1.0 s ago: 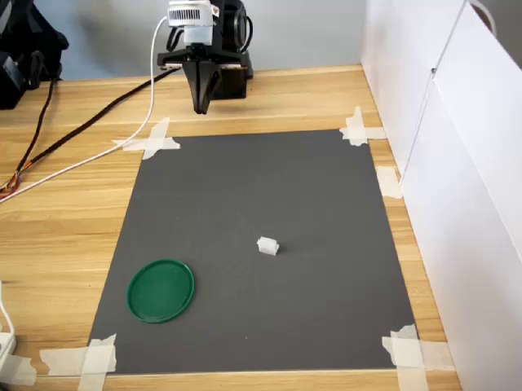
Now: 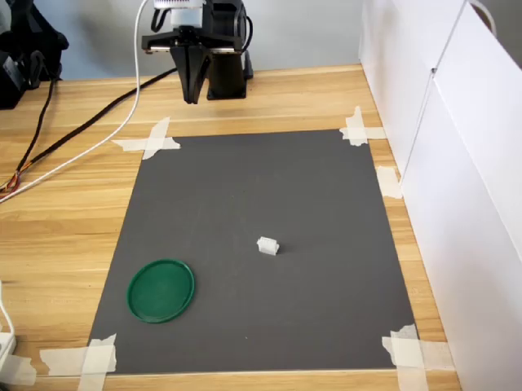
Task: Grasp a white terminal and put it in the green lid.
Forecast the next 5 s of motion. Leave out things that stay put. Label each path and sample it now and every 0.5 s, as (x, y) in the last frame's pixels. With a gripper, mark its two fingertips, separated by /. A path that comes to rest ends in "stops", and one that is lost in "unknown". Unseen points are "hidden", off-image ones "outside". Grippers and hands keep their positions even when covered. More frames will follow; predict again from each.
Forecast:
gripper: (193, 103)/(193, 103) (155, 141)/(155, 141) (203, 177)/(203, 177) (208, 208)/(208, 208) (257, 196)/(257, 196) (250, 209)/(248, 210) (281, 190)/(269, 201) (265, 197)/(234, 224) (275, 182)/(258, 216) (274, 207)/(262, 241) (277, 216)/(263, 251)

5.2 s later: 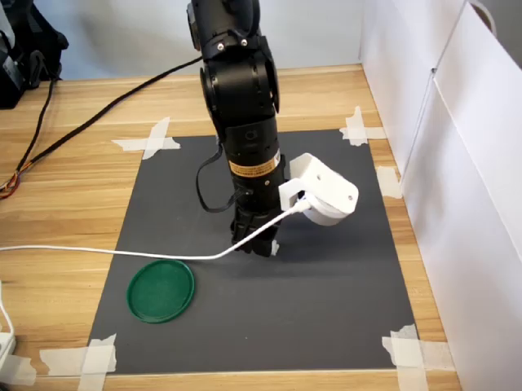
white terminal: (268, 246) (268, 246) (267, 246) (267, 246) hidden hidden hidden hidden hidden hidden (162, 275)
gripper: (276, 220)/(263, 254) (276, 228)/(266, 261) (273, 241)/(268, 255) (259, 241)/(256, 247) (186, 254)/(180, 261) (166, 268)/(160, 274) (166, 276)/(160, 282) (176, 263)/(142, 298) (190, 252)/(138, 296) (138, 68)/(96, 71) outside

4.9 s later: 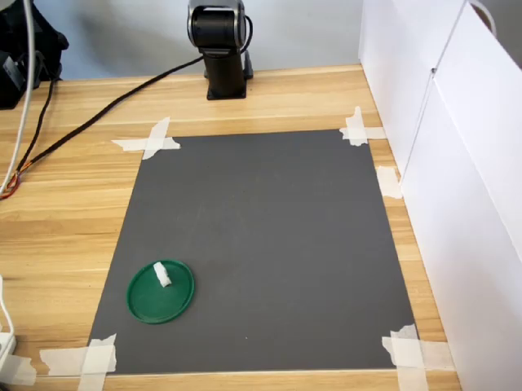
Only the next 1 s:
gripper: outside (171, 25)/(171, 25) (188, 41)/(188, 41)

